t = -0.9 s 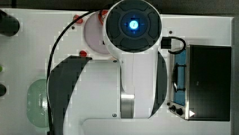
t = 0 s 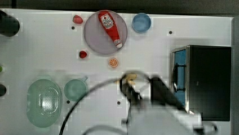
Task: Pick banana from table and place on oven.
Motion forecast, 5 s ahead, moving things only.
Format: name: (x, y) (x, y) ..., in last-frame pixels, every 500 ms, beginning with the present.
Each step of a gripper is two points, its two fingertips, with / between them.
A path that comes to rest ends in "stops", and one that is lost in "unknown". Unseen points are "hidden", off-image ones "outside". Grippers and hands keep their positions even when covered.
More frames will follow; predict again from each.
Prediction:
peeled yellow toy banana: (128, 80) hidden (128, 80) hidden hidden hidden hidden (151, 54) (187, 57) (212, 71) (214, 75)
gripper: (148, 114)/(130, 91) (139, 82)/(126, 67) (133, 87)/(122, 74) (132, 86)/(122, 74) (128, 91)/(122, 84) (127, 86)/(123, 81) (130, 77)/(125, 71) (147, 65)/(141, 57) (187, 75)/(182, 67) (212, 87)/(207, 80) (212, 90)/(204, 80)

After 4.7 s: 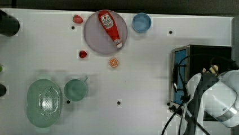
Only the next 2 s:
gripper: (211, 89)/(206, 82) (219, 91)/(206, 76) (208, 94)/(192, 80) (167, 66)/(146, 51) (112, 78)/(88, 61)

